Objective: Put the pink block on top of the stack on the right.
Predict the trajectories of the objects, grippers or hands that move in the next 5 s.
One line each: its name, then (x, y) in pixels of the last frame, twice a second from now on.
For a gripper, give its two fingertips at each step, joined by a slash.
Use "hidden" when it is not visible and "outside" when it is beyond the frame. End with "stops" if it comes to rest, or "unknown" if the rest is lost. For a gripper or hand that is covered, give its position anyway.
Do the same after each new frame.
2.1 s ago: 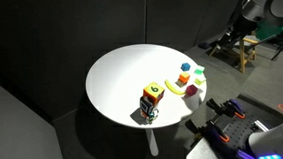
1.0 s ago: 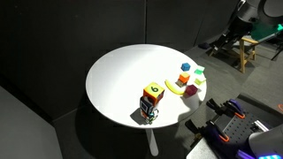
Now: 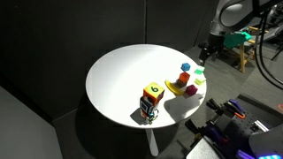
gripper: (213, 61)/(202, 66) (208, 67)/(198, 72) (202, 73)/(193, 78) (199, 76)/(190, 80) (199, 76)/(190, 81) (200, 78)/(191, 83) (198, 81)/(189, 86) (196, 83)/(188, 88) (197, 84)/(188, 89) (197, 86)/(188, 90) (194, 88)/(189, 91)

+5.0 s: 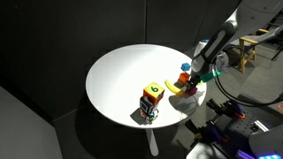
pink block: (191, 91) (192, 91) (194, 87) (197, 82) (195, 77) (194, 72) (190, 72) (187, 71) stops
gripper: (194, 88)/(189, 91) (195, 89)/(190, 91) (197, 85)/(192, 88) (199, 80)/(194, 83) (200, 75)/(195, 78) (197, 70)/(191, 73) (192, 69)/(188, 72) (189, 69)/(185, 72) (190, 68)/(184, 73) (193, 68)/(185, 74) (195, 68)/(187, 73)

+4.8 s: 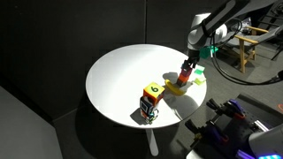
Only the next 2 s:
gripper: (194, 68)/(186, 73) (197, 69)/(190, 74) (203, 72)/(195, 77) (207, 74)/(198, 79) (208, 73)/(199, 78)

